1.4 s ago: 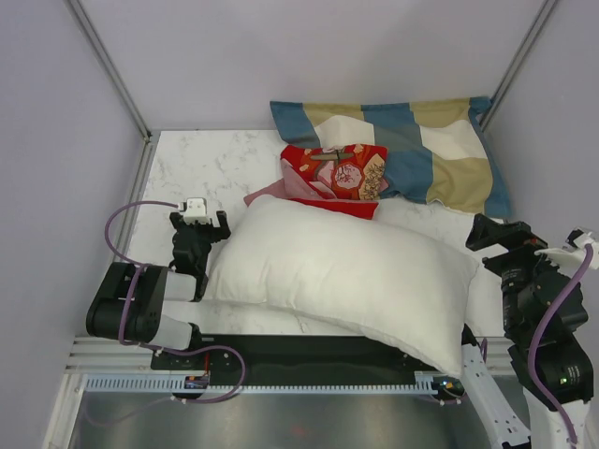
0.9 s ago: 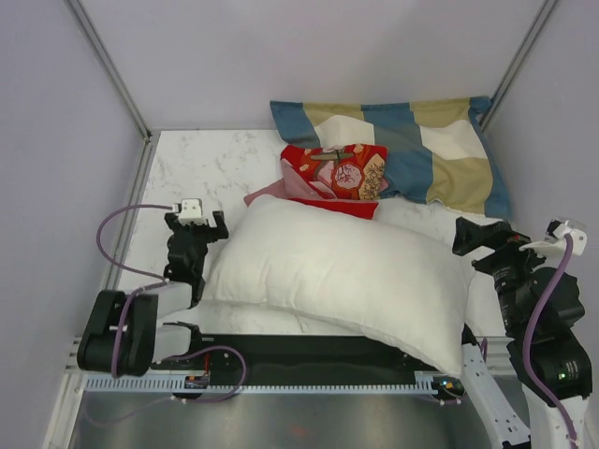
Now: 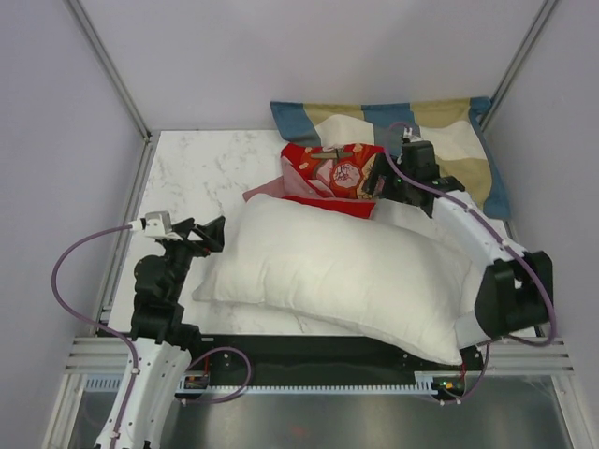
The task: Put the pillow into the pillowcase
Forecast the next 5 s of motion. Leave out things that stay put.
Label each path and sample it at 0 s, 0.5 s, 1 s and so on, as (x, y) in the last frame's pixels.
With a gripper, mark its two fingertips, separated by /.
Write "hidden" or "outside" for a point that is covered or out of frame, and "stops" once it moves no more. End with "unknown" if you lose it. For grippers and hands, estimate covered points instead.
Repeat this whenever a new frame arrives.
white pillow: (342, 271) (336, 271) (329, 270) (326, 269) (324, 269) (267, 245) (230, 252) (223, 256) (223, 256) (218, 256) (199, 256)
red patterned pillowcase: (327, 178) (343, 151) (360, 124) (425, 163) (443, 214) (415, 206) (395, 212) (393, 236) (393, 243) (387, 246) (359, 256)
robot's left gripper: (193, 218)/(222, 216) (197, 225)/(225, 226) (198, 232)/(225, 229) (200, 248)/(222, 237) (219, 260)/(232, 247) (179, 189)/(180, 188) (156, 175)/(179, 152) (279, 206)/(308, 206) (324, 227)/(353, 238) (330, 256)/(330, 256) (276, 241)/(276, 241)
robot's right gripper: (365, 188)/(393, 195) (339, 172)/(344, 172) (315, 115)/(315, 115) (486, 148)/(486, 148) (471, 187)/(471, 187) (463, 187)/(463, 187) (428, 187)/(428, 187) (421, 178)/(456, 187) (397, 208)/(430, 215) (410, 201)/(436, 210) (376, 181)/(392, 188)

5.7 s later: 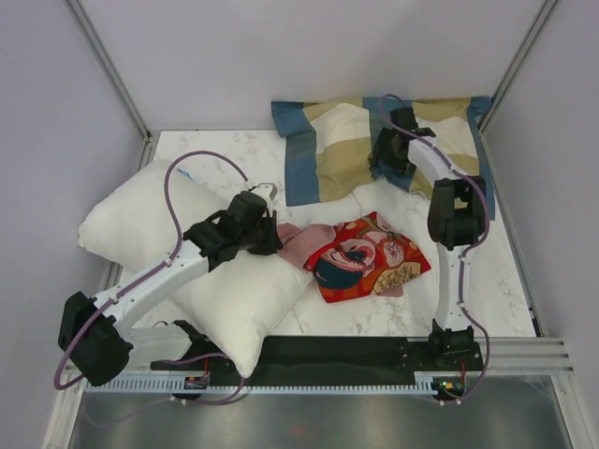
red patterned pillowcase: (358, 257) (358, 257) (351, 257) (341, 221) (351, 220) (367, 246) (365, 248) (361, 271) (338, 296) (316, 289) (315, 290)
robot's left gripper: (279, 244)/(279, 244) (279, 236)/(279, 236) (275, 232)/(275, 232) (296, 174)/(296, 174) (304, 210)/(326, 221) (322, 247)/(352, 277) (346, 238)/(353, 244) (303, 261)/(303, 261) (265, 270)/(265, 270) (222, 252)/(222, 252) (215, 250)/(215, 250)
robot's right gripper: (377, 162)/(400, 172) (365, 173)/(392, 174) (307, 254)/(328, 242) (336, 192)/(336, 192) (389, 191)/(389, 191) (374, 202)/(374, 202) (372, 199)/(372, 199) (372, 220)/(397, 214) (342, 272)/(363, 258) (346, 274)/(369, 264) (354, 269)/(375, 264)

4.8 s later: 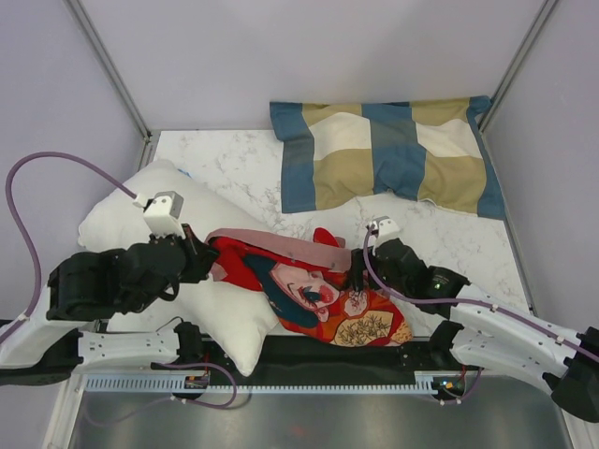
red patterned pillowcase: (315, 290) (315, 290) (314, 290) (314, 290) (314, 291) (318, 286) (347, 257) (360, 275) (357, 279) (352, 279) (350, 275)
robot's left gripper: (217, 251)/(217, 251) (216, 250)/(216, 250) (216, 251)/(216, 251) (217, 251)/(217, 251) (219, 252)/(219, 252) (223, 253)/(223, 253) (257, 237)/(257, 237) (355, 224)/(355, 224) (298, 246)/(298, 246) (290, 262)/(290, 262) (284, 261)/(284, 261)
robot's right gripper: (349, 274)/(373, 266) (354, 270)/(378, 265) (346, 250)/(366, 246) (333, 247)/(350, 241) (330, 260)/(349, 246) (343, 255)/(343, 255) (397, 166)/(397, 166) (478, 90)/(479, 90) (389, 216)/(413, 231) (385, 223)/(396, 249) (375, 232)/(384, 253)

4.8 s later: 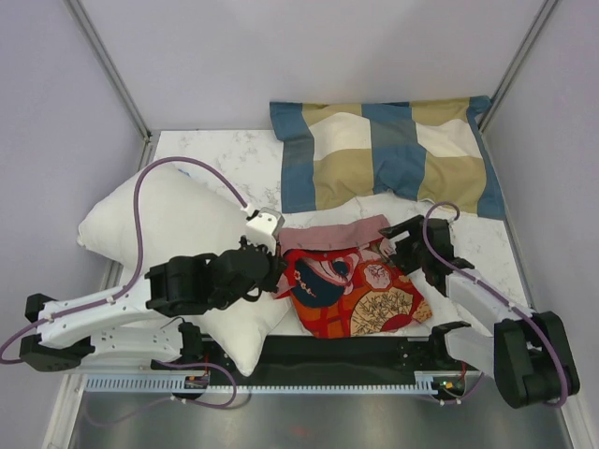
red patterned pillowcase: (350, 279) (349, 270) (349, 270) (349, 270) (349, 270) (364, 236) (365, 185) (449, 155) (460, 194) (437, 247) (416, 278)
robot's left gripper: (286, 262)/(286, 262) (283, 262)/(283, 262) (282, 263)/(282, 263) (280, 264)/(280, 264) (279, 263)/(279, 263) (287, 260)/(287, 260) (290, 193)/(290, 193) (402, 210)/(402, 210) (491, 246)/(491, 246) (323, 270)/(323, 270) (287, 289)/(309, 296)
robot's right gripper: (381, 231)/(391, 255) (369, 220)/(377, 240) (370, 207)/(381, 225) (357, 216)/(370, 232) (352, 215)/(352, 216) (384, 168)/(384, 168) (450, 33)/(450, 33) (591, 24)/(591, 24) outside (399, 126)/(399, 126) (331, 174)/(331, 174)

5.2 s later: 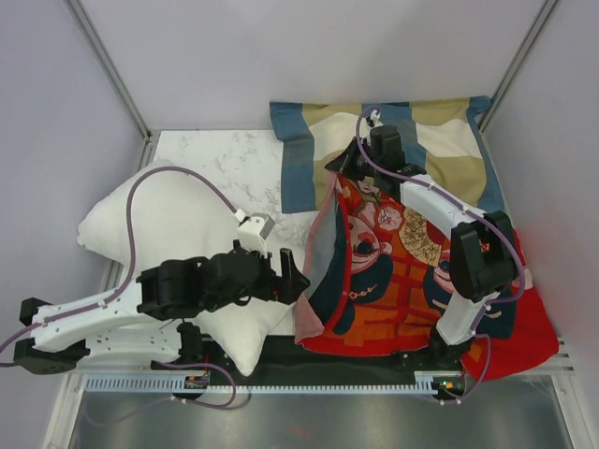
white pillow: (198, 256) (194, 255) (188, 237) (183, 222) (187, 225) (203, 232) (204, 232) (222, 219) stops
robot's left gripper: (276, 272)/(307, 281) (243, 273)/(277, 278) (243, 260)/(243, 260) (218, 210)/(218, 210) (230, 218)/(230, 218) (266, 234)/(266, 234) (272, 240)/(272, 240) (301, 202)/(301, 202) (302, 214)/(302, 214) (301, 207)/(301, 207) (301, 202)/(301, 202)
robot's right gripper: (329, 167)/(329, 167) (320, 158)/(342, 164) (338, 219)/(361, 219) (322, 253)/(344, 249) (325, 250)/(325, 250) (339, 230)/(339, 230) (340, 224)/(340, 224) (314, 238)/(314, 238) (319, 274)/(331, 269) (318, 283)/(329, 275) (293, 311)/(293, 311)

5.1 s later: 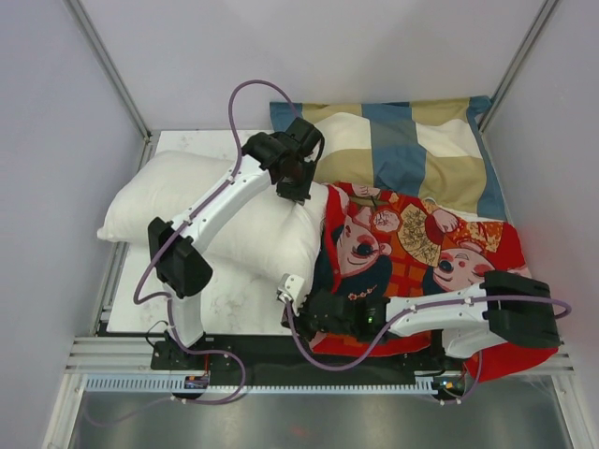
white pillow: (223, 216) (222, 216) (222, 216) (226, 215) (239, 212) (234, 213) (236, 207) (239, 208) (241, 209) (248, 211) (259, 213)
red patterned pillowcase: (421, 278) (421, 278) (420, 278) (420, 277) (422, 274) (423, 275) (421, 273) (422, 274) (423, 275) (427, 275) (435, 274)
robot's left gripper: (301, 202)/(301, 202) (299, 213)/(299, 213) (299, 212)/(299, 212) (297, 208)/(297, 208) (311, 201)/(311, 201) (314, 212)/(314, 212) (324, 198)/(324, 198) (315, 211)/(336, 209) (259, 236)/(290, 236) (294, 270)/(307, 271) (324, 251)/(336, 252)
robot's right gripper: (283, 322)/(283, 322) (299, 285)/(312, 272) (332, 277)/(354, 271) (324, 260)/(324, 260) (322, 247)/(322, 247) (328, 247)/(328, 247) (317, 237)/(317, 237) (329, 227)/(329, 227) (337, 244)/(337, 244) (326, 247)/(326, 247) (324, 227)/(324, 227)

